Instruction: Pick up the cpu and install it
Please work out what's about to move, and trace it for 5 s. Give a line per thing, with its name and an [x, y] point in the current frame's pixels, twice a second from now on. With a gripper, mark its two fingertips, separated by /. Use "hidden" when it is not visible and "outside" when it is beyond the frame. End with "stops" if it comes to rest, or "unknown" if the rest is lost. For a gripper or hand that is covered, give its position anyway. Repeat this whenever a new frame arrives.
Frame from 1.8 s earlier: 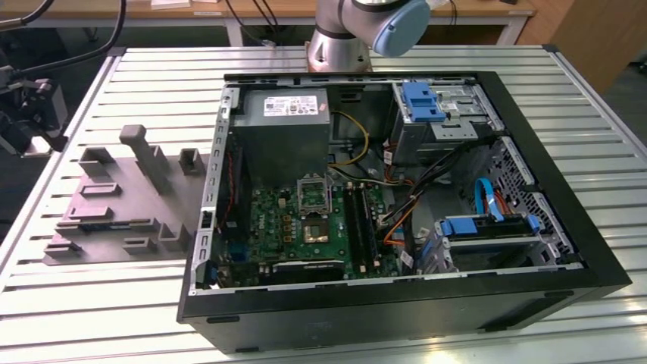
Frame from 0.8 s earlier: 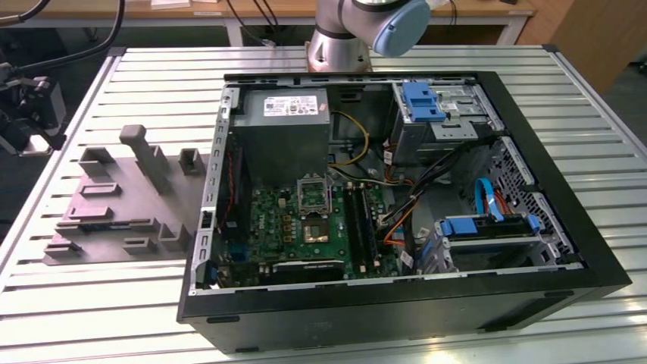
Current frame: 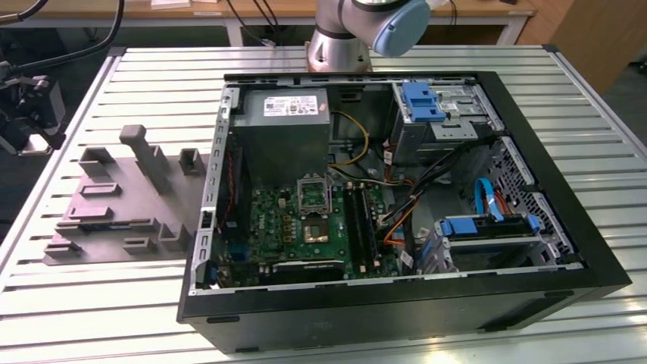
small square silver CPU: [36, 146] [36, 145] [35, 144] [35, 143] [33, 142] [31, 140] [29, 138] [27, 136] [25, 134] [23, 132] [20, 129]
gripper: [62, 153]/[32, 155] [61, 152]/[32, 154] [61, 152]/[32, 154] [60, 151]/[31, 153] [59, 150]/[30, 152] [58, 148]/[28, 150] [56, 147]/[26, 149] [54, 144]/[23, 146] [52, 142]/[22, 144] [50, 140]/[20, 142] [48, 138]/[17, 140]

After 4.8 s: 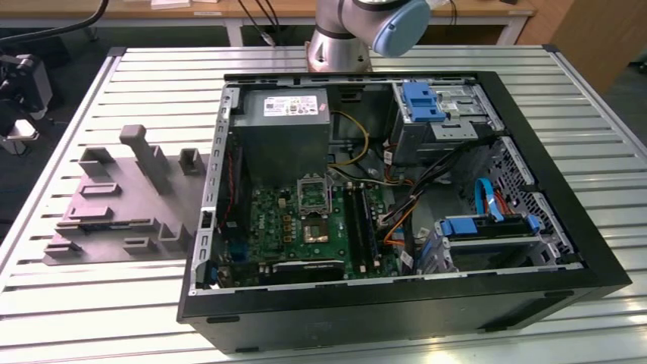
small square silver CPU: [21, 130] [18, 127] [15, 125] [14, 123] [13, 122] [12, 120] [11, 119] [9, 118] [7, 116] stops
gripper: [49, 139]/[18, 141] [46, 136]/[15, 138] [43, 133]/[12, 134] [43, 132]/[11, 134] [42, 131]/[11, 133] [41, 130]/[9, 132] [39, 128]/[7, 130] [38, 127]/[6, 129] [36, 125]/[4, 127] stops

